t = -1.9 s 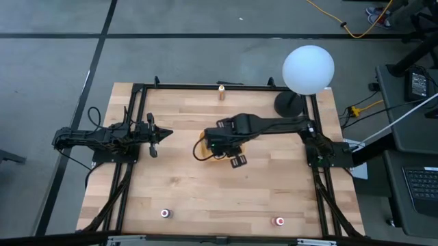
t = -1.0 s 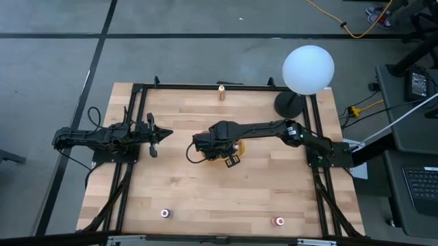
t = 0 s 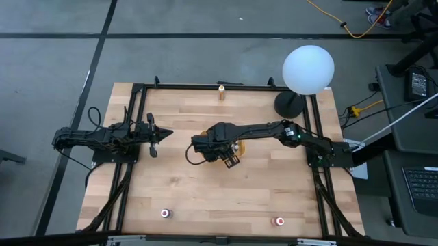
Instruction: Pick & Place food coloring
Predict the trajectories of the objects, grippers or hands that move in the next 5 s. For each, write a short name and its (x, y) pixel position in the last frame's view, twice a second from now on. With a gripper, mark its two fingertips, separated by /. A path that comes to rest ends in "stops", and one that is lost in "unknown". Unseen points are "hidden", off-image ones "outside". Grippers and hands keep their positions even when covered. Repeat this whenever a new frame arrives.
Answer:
robot's right gripper: (225, 153)/(222, 147) (225, 151)/(222, 145) (225, 147)/(222, 139) (246, 161)/(245, 151) (275, 208)/(272, 196) (286, 220)/(288, 207) (276, 226)/(286, 212) (276, 226)/(287, 214) (275, 227)/(284, 217) (277, 227)/(281, 222) (273, 215)/(276, 209)

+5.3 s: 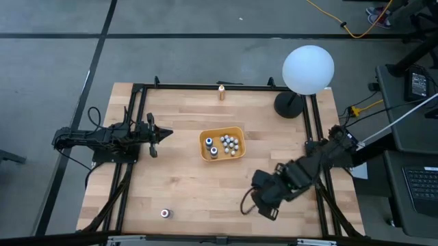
red food coloring bottle: hidden hidden (225, 136) (222, 129) (219, 133) (217, 137) hidden hidden hidden (220, 144) (220, 144)
robot's right gripper: (269, 199)/(272, 193) (248, 159)/(250, 154) (230, 134)/(230, 128) (227, 127)/(226, 122) (226, 130)/(225, 125) (224, 137)/(222, 131) (223, 141)/(222, 136) (224, 144)/(221, 138) (222, 142)/(220, 136) (221, 132)/(220, 125) (209, 115)/(210, 107)

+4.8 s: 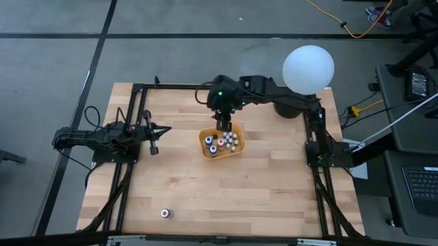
orange food coloring bottle: hidden hidden (222, 92) (222, 92) (222, 92) (222, 92) hidden hidden hidden (227, 107) (222, 125)
robot's left gripper: (172, 128)/(172, 128) (171, 126)/(171, 126) (170, 114)/(170, 114) (176, 79)/(176, 79) (202, 61)/(203, 62) (212, 76)/(215, 81) (220, 83)/(224, 93) (221, 86)/(225, 93) (222, 88)/(224, 92) (230, 88)/(231, 93) (223, 124)/(222, 130)
robot's right gripper: (213, 119)/(214, 112) (209, 113)/(210, 106) (218, 97)/(217, 91) (244, 99)/(244, 94) (262, 111)/(262, 106) (267, 108)/(268, 104) (271, 105)/(272, 101) (272, 107)/(272, 103) (272, 107)/(272, 103) (272, 106)/(272, 102) (273, 117)/(273, 113)

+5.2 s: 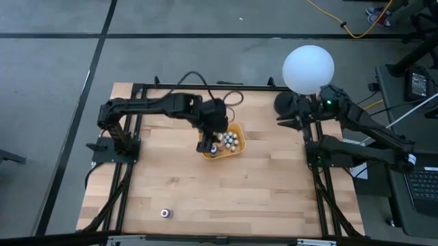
orange food coloring bottle: (219, 136) (225, 135) (228, 136) (229, 142) hidden hidden hidden hidden hidden hidden hidden
robot's left gripper: (221, 133)/(220, 139) (228, 133)/(228, 139) (231, 134)/(230, 140) (231, 142)/(230, 148) (231, 143)/(230, 148) (228, 144)/(228, 149) (229, 145)/(228, 150) (227, 148)/(226, 154) (225, 147)/(224, 154) (224, 144)/(224, 152) (226, 143)/(225, 151)
robot's right gripper: (277, 124)/(276, 120) (277, 136)/(276, 133) (281, 144)/(281, 144) (282, 146)/(282, 146) stops

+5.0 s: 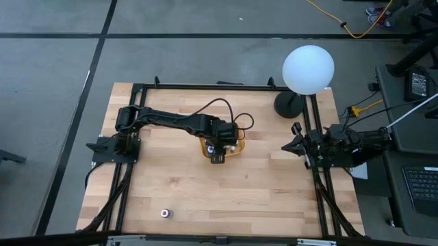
robot's left gripper: (226, 143)/(225, 151) (225, 136)/(225, 144) (178, 153)/(179, 163) (176, 156)/(178, 165) (177, 153)/(179, 161) (175, 184)/(176, 193) (167, 206)/(167, 217) (166, 207)/(164, 220) (170, 205)/(169, 217) (184, 199)/(185, 205) (200, 160)/(202, 167)
robot's right gripper: (282, 149)/(282, 149) (282, 149)/(281, 148) (280, 145)/(280, 143) (279, 136)/(279, 136) (274, 141)/(274, 141) stops

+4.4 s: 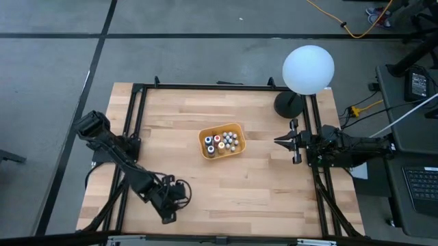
robot's left gripper: (180, 202)/(180, 208) (196, 167)/(198, 173) (212, 147)/(213, 153) (221, 148)/(222, 155) stops

